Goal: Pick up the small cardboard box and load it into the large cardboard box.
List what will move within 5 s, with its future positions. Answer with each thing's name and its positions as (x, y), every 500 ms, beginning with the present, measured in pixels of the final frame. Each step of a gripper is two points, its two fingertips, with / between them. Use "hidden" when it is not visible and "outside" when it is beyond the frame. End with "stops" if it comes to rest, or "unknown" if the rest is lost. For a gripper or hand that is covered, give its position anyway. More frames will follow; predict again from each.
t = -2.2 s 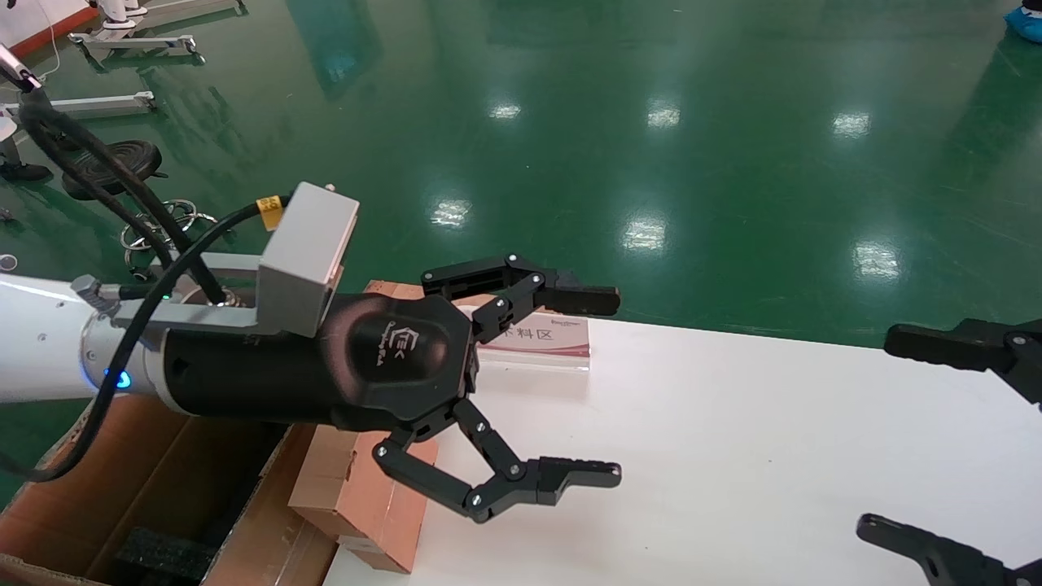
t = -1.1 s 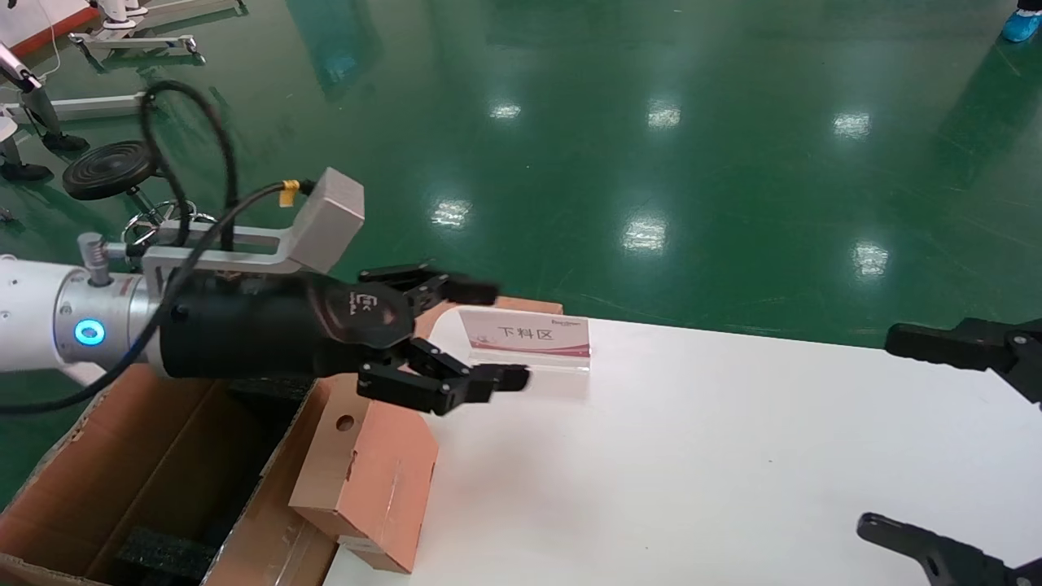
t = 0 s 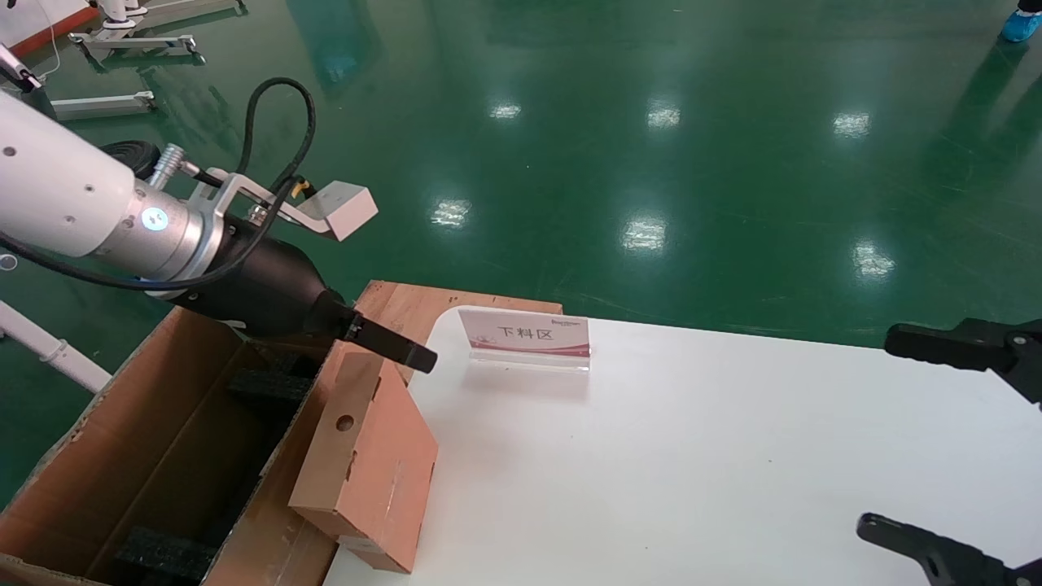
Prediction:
small cardboard box: (368, 462) (368, 462) (368, 462) (368, 462) (368, 462) (368, 462) (368, 462) (363, 461) (349, 447) (356, 293) (312, 169)
robot's left gripper: (443, 351)/(396, 319) (407, 374)/(354, 345) (403, 362)/(348, 334) (415, 375)/(360, 350) (406, 402)/(351, 379) (403, 405)/(348, 381) (402, 406)/(349, 382) (398, 405)/(357, 387) (391, 393)/(372, 385) (404, 254)/(395, 249) (354, 83)/(344, 77)
robot's right gripper: outside outside outside outside outside outside outside outside (1015, 571)/(1024, 488) (1011, 535)/(1013, 515) (1011, 530)/(1012, 520)

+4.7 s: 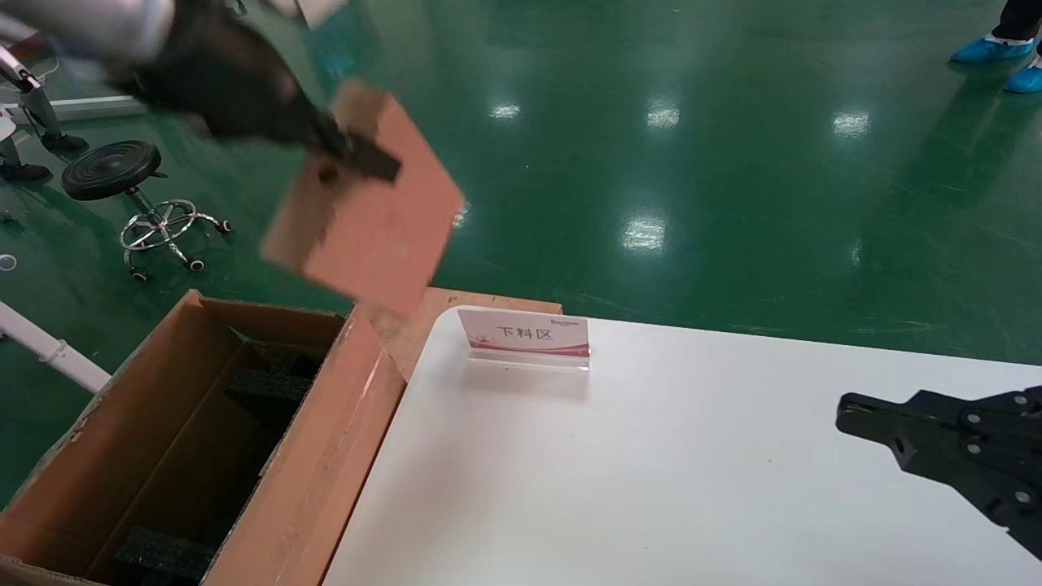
small cardboard box: (365, 199) (277, 150) (151, 311) (135, 396) (118, 441) (114, 463) (115, 466) (98, 462) (90, 447) (107, 420) (121, 417)
robot's left gripper: (395, 166)/(386, 161) (316, 101)/(306, 96) (227, 245)/(217, 241) (195, 329)/(186, 325) (167, 382)/(159, 378) (160, 405)/(153, 401) (162, 401)/(155, 397) (142, 399)/(135, 395) (130, 386)/(124, 382) (135, 361)/(129, 357) (143, 352)/(137, 349)
robot's right gripper: (1011, 531)/(1012, 519) (1011, 530)/(1012, 520) (1011, 531)/(1012, 519) (1011, 550)/(1017, 503) outside/(1040, 469) outside outside stops

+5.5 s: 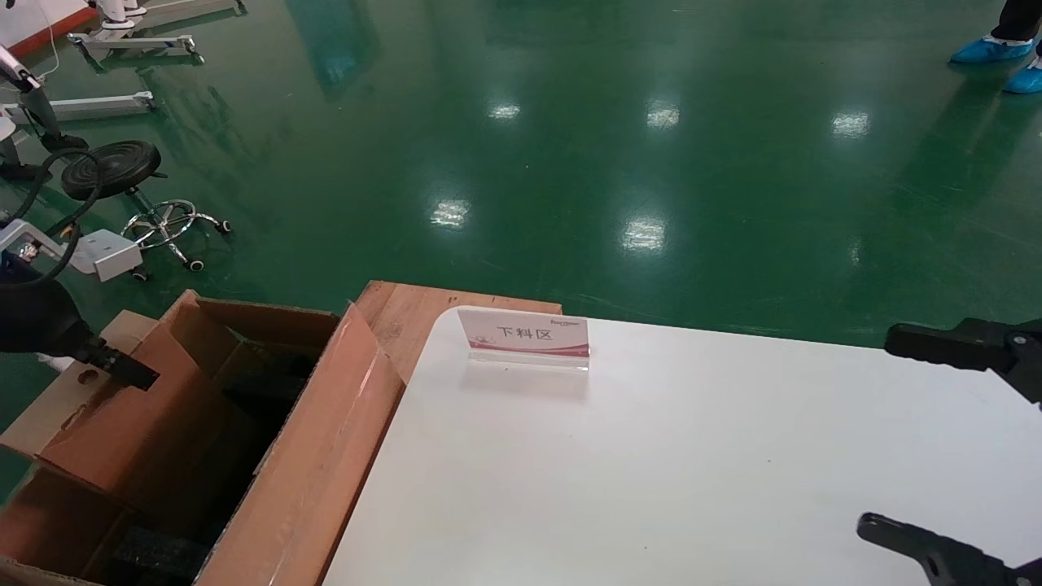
small cardboard box: (133, 420) (137, 429) (140, 437) (154, 451) (208, 481) (226, 492) stops
robot's left gripper: (151, 365)/(146, 362) (152, 384)/(147, 381) (150, 394)/(144, 391) (153, 396)/(138, 388) (164, 398)/(130, 377) (221, 333)/(184, 296) (273, 265)/(239, 217) (401, 317)/(379, 266) (529, 375)/(514, 311) (610, 417)/(601, 325) (619, 457)/(617, 317)

